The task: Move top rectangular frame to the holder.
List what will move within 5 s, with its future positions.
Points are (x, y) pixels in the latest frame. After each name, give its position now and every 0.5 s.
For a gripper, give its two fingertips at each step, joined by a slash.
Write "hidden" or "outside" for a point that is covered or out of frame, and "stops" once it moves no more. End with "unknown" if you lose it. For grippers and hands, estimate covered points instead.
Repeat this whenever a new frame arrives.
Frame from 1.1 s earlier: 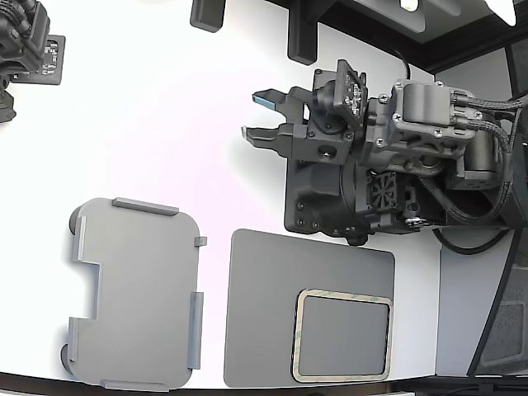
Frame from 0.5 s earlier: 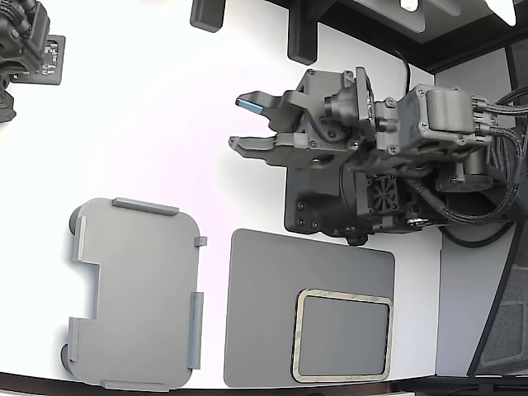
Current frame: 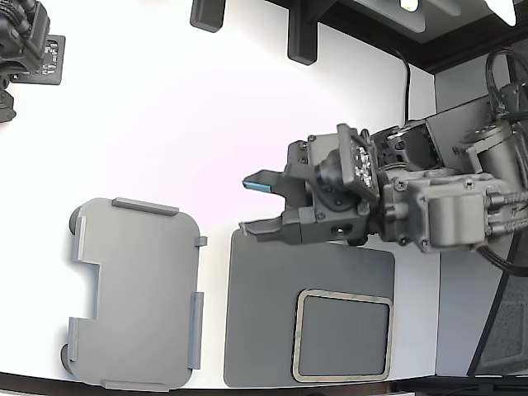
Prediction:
tan rectangular frame: (343, 337) (343, 337) (343, 337) (343, 337) (343, 337) (343, 337) (343, 337) (343, 341) (351, 350) (250, 366) (170, 308)
right gripper: (243, 183)/(241, 227) (285, 243)/(281, 282) (327, 302)/(322, 337) (340, 290)/(336, 320) (342, 287)/(338, 316) (339, 286)/(336, 309) (336, 289)/(333, 302) (335, 295)/(334, 299) (340, 302)/(338, 307) (274, 300)/(271, 306) (217, 272)/(214, 275)

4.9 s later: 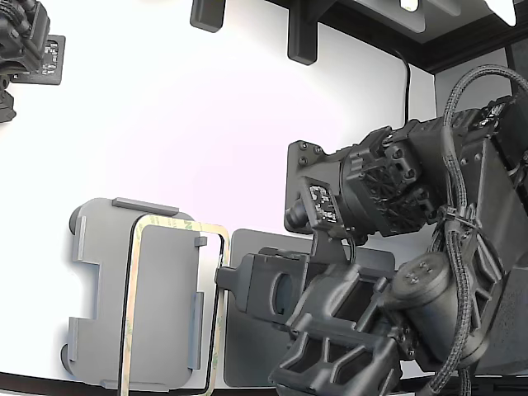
tan rectangular frame: (173, 310) (157, 297) (144, 301) (143, 298) (144, 295) (144, 294) (141, 293) stops
right gripper: (220, 274)/(217, 277) (205, 263)/(201, 266) (190, 266)/(186, 269) (187, 264)/(184, 266) (189, 262)/(186, 265) (188, 260)/(185, 263) (188, 261)/(184, 262) (199, 242)/(185, 247) (229, 165)/(209, 186) (256, 86)/(247, 122) (254, 104)/(245, 143)

